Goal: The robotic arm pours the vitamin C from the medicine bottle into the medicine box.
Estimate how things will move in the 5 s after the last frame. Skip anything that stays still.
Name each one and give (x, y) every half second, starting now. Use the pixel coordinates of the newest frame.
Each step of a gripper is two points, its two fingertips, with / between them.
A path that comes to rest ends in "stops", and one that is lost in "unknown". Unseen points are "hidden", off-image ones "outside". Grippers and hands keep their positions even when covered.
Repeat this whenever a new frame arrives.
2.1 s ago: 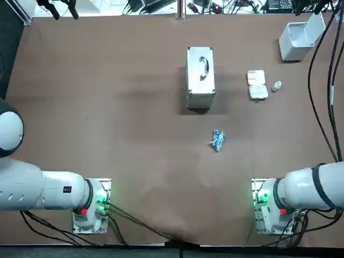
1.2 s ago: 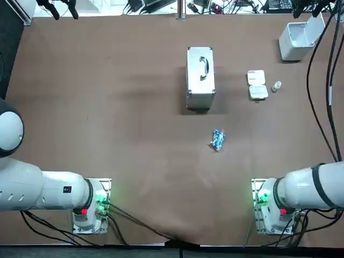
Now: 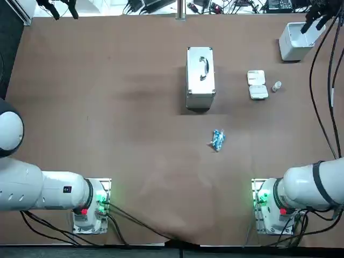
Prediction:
right gripper: (303, 32)/(318, 29) (305, 38)/(313, 41) (307, 45)/(307, 52) (305, 51)/(302, 62) (298, 55)/(296, 67) (292, 61)/(291, 74) (289, 70)/(288, 84) (285, 78)/(285, 93) (283, 78)/(281, 92) (280, 78)/(277, 91) (278, 79)/(276, 91)

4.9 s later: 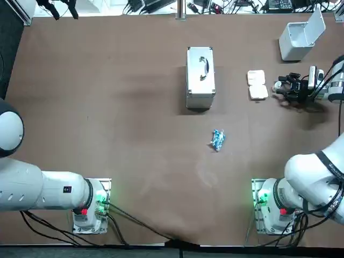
small white medicine bottle: (277, 86) (277, 86) (277, 86) (277, 86) (277, 86) (277, 86) (276, 86) (277, 82) (279, 77) (283, 69) (281, 65)
right gripper: (278, 78)/(276, 91) (277, 79)/(275, 91) (276, 79)/(275, 91) (276, 79)/(274, 90) (276, 78)/(274, 90) (275, 79)/(274, 89) (274, 80)/(273, 89) (275, 77)/(274, 85) (277, 71)/(275, 80) (281, 63)/(279, 73) (278, 60)/(277, 70)

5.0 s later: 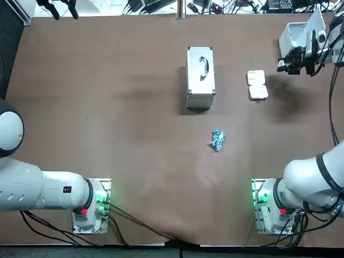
small white medicine bottle: (281, 65) (281, 61) (278, 59) (275, 57) hidden hidden hidden hidden hidden hidden (271, 60)
right gripper: (278, 60)/(277, 70) (278, 56)/(277, 66) (276, 55)/(275, 66) (274, 54)/(273, 65) (271, 56)/(272, 67) (267, 61)/(268, 72) (261, 69)/(262, 80) (257, 73)/(259, 83) (258, 71)/(260, 82) (261, 64)/(262, 75) (269, 58)/(270, 70)

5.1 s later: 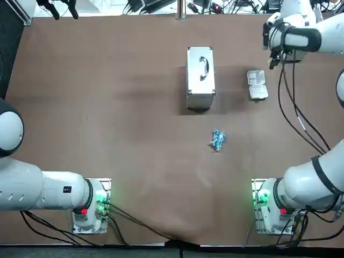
small white medicine bottle: (271, 60) (279, 58) (281, 59) (281, 59) (282, 67) (277, 76) (276, 78) (275, 80) stops
right gripper: (271, 57)/(271, 69) (278, 55)/(278, 66) (279, 55)/(278, 66) (279, 54)/(277, 64) (280, 61)/(278, 71) (275, 70)/(273, 80) (275, 72)/(272, 81) (274, 74)/(271, 82) (276, 72)/(272, 85) (282, 63)/(278, 76) (289, 54)/(286, 67)

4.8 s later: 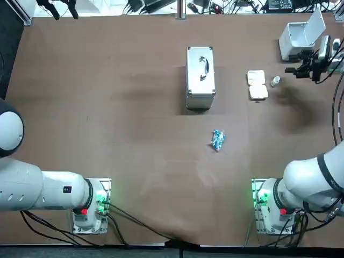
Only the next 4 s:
right gripper: (289, 57)/(285, 70) (291, 48)/(286, 61) (289, 48)/(284, 58) (285, 46)/(285, 50) (280, 45)/(294, 43) (288, 33)/(306, 33) (300, 18)/(320, 18) (303, 12)/(323, 12) (302, 12)/(322, 13)

